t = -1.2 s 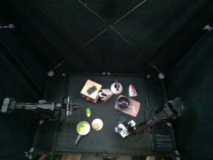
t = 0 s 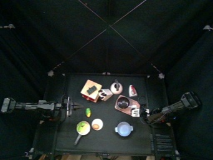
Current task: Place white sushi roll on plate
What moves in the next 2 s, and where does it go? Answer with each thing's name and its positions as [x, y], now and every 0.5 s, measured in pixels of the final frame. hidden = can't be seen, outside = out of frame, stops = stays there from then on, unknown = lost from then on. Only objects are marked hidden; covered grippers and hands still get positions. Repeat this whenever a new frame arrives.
white toy toaster: [135, 112] [135, 109] [135, 107] stops

